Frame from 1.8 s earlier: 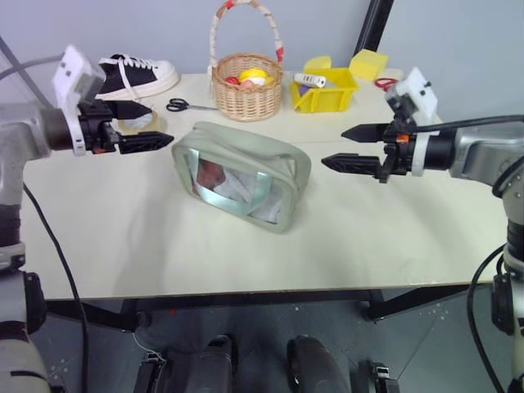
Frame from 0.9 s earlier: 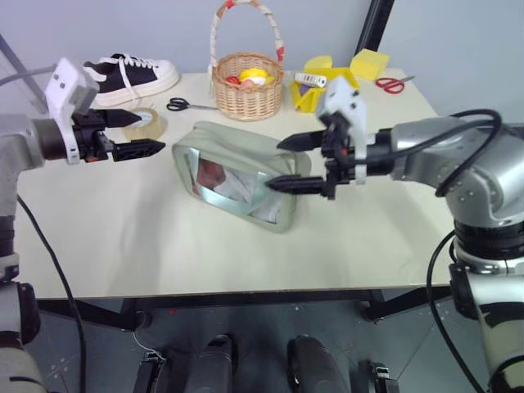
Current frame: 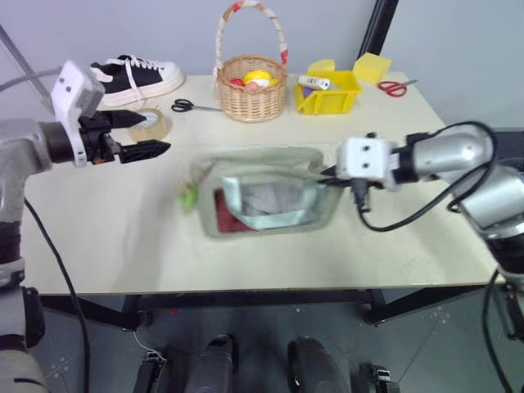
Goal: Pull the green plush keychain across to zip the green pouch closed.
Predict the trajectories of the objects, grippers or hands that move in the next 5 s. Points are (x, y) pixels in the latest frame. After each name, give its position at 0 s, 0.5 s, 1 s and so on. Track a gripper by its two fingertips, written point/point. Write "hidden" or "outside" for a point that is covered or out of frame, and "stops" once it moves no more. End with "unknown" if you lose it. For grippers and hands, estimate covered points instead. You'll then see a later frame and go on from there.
green zippered pouch: (264, 191) (248, 191) (236, 191) (233, 192) (232, 195) (233, 194) (234, 194) (232, 194) (228, 194) stops
green plush keychain: (191, 196) (174, 197) (164, 198) (162, 200) (161, 201) (162, 198) (158, 164) (175, 129) (205, 147) stops
left gripper: (147, 119)/(171, 146) (150, 120)/(174, 147) (143, 121)/(168, 147) (122, 133)/(146, 159) (127, 168)/(147, 192) (149, 187)/(157, 198) (156, 167)/(157, 171) (167, 131)/(168, 138) (197, 146)/(201, 170) (168, 159)/(176, 191) (165, 170)/(171, 186)
right gripper: (318, 174)/(316, 181) (297, 176)/(294, 185) (290, 167)/(287, 185) (276, 159)/(274, 188) (245, 185)/(242, 193) (246, 183)/(243, 192) (247, 180)/(244, 189) (245, 176)/(241, 185) (242, 174)/(238, 182) stops

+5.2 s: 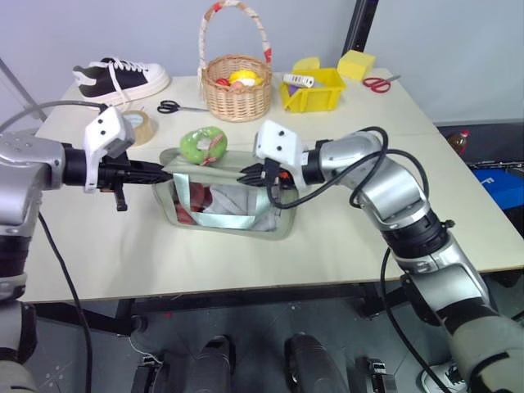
green zippered pouch: (226, 194) (228, 193) (228, 194) (228, 194) (238, 195) (247, 194) (245, 191) (243, 191) (249, 194) (250, 193) (251, 188)
green plush keychain: (203, 145) (203, 145) (203, 145) (206, 145) (244, 145) (258, 138) (238, 119) (215, 111) (214, 116) (217, 115) (255, 116)
left gripper: (171, 174)/(174, 177) (173, 176)/(174, 179) (172, 177)/(174, 180) (173, 178)/(175, 181) (181, 178)/(183, 182) (190, 177)/(192, 181) (176, 156)/(183, 167) (153, 127)/(171, 151) (186, 140)/(198, 166) (191, 158)/(192, 163) (195, 149)/(197, 152)
right gripper: (239, 171)/(236, 179) (246, 136)/(237, 176) (232, 134)/(225, 154) (211, 141)/(209, 147) (250, 141)/(248, 145) (266, 134)/(265, 138) (246, 114)/(245, 117) (223, 105)/(222, 109) (221, 109)/(220, 113) (224, 108)/(224, 111) (264, 111)/(262, 115)

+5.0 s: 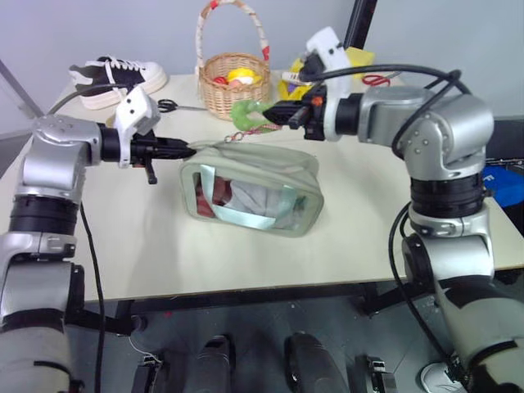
green zippered pouch: (251, 188) (259, 188) (262, 192) (265, 193) (264, 194) (263, 191) (260, 191) (251, 185) (242, 179) (235, 176) (233, 178)
green plush keychain: (255, 116) (271, 119) (278, 136) (283, 138) (282, 141) (262, 116) (262, 120) (285, 120) (309, 120) (329, 122) (346, 146)
left gripper: (195, 149)/(197, 152) (201, 149)/(203, 152) (199, 156)/(202, 160) (201, 160)/(204, 163) (198, 164)/(201, 167) (174, 145)/(187, 177) (202, 148)/(208, 186) (194, 156)/(199, 181) (186, 165)/(189, 176) (180, 169)/(182, 173) (177, 167)/(179, 170)
right gripper: (264, 111)/(262, 115) (279, 116)/(278, 120) (286, 134)/(284, 137) (292, 137)/(290, 141) (290, 141)/(288, 144) (270, 112)/(269, 115) (269, 115)/(268, 119) (293, 116)/(291, 120) (317, 117)/(315, 121) (337, 120)/(335, 124) (353, 144)/(352, 147)

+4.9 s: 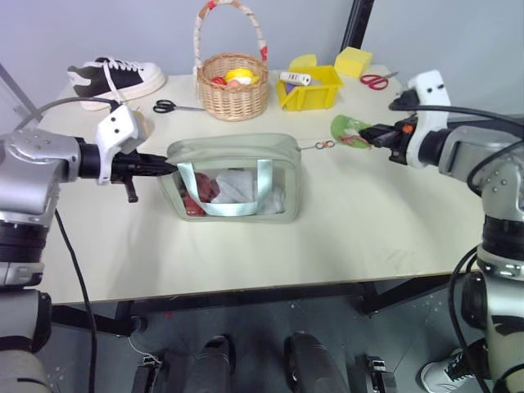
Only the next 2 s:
green plush keychain: (353, 132) (318, 201) (314, 210) (312, 212) (311, 214)
left gripper: (176, 166)/(178, 170) (180, 169)/(183, 172) (183, 170)/(185, 174) (165, 159)/(176, 178) (155, 152)/(171, 180)
right gripper: (360, 130)/(359, 133) (324, 199)/(323, 203) (316, 208)/(314, 212) (343, 182)/(330, 198) (359, 166)/(339, 189)

